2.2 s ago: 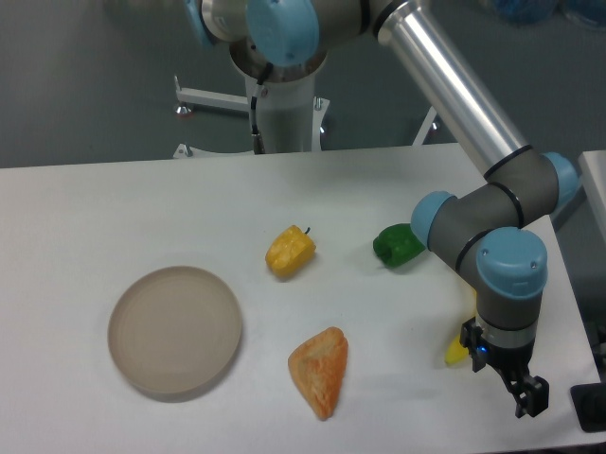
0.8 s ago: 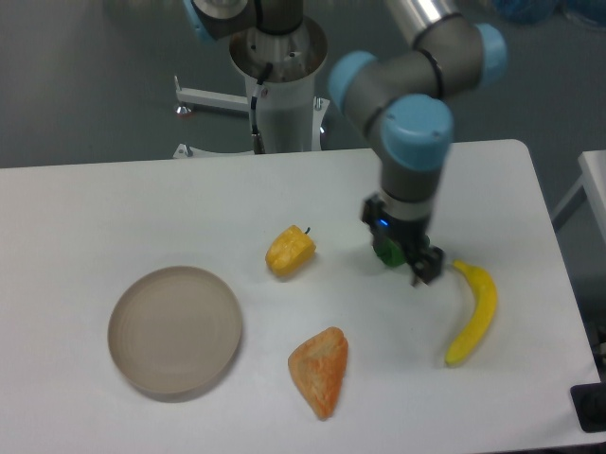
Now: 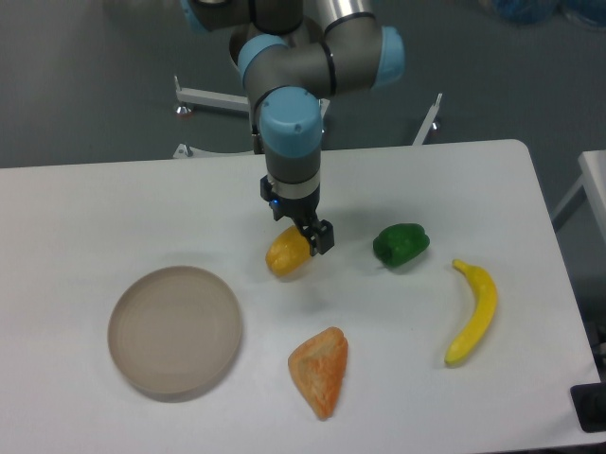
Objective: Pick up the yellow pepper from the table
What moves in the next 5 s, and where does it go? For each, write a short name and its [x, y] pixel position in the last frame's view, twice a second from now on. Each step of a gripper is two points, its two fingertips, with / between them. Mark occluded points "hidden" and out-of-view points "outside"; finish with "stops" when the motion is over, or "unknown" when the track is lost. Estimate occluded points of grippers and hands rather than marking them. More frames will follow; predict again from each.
yellow bell pepper: [290, 253] [290, 253] [290, 253] [290, 253] [290, 253] [288, 252] [295, 270] [302, 305] [307, 327] [309, 332] [309, 332]
gripper: [313, 251]/[280, 219] [314, 255]/[282, 224] [310, 253]/[278, 223] [308, 258]/[276, 227] [307, 257]/[276, 226] [300, 253]/[284, 238] [307, 261]/[292, 248] [320, 311]/[304, 297] [324, 334]/[309, 318] stops

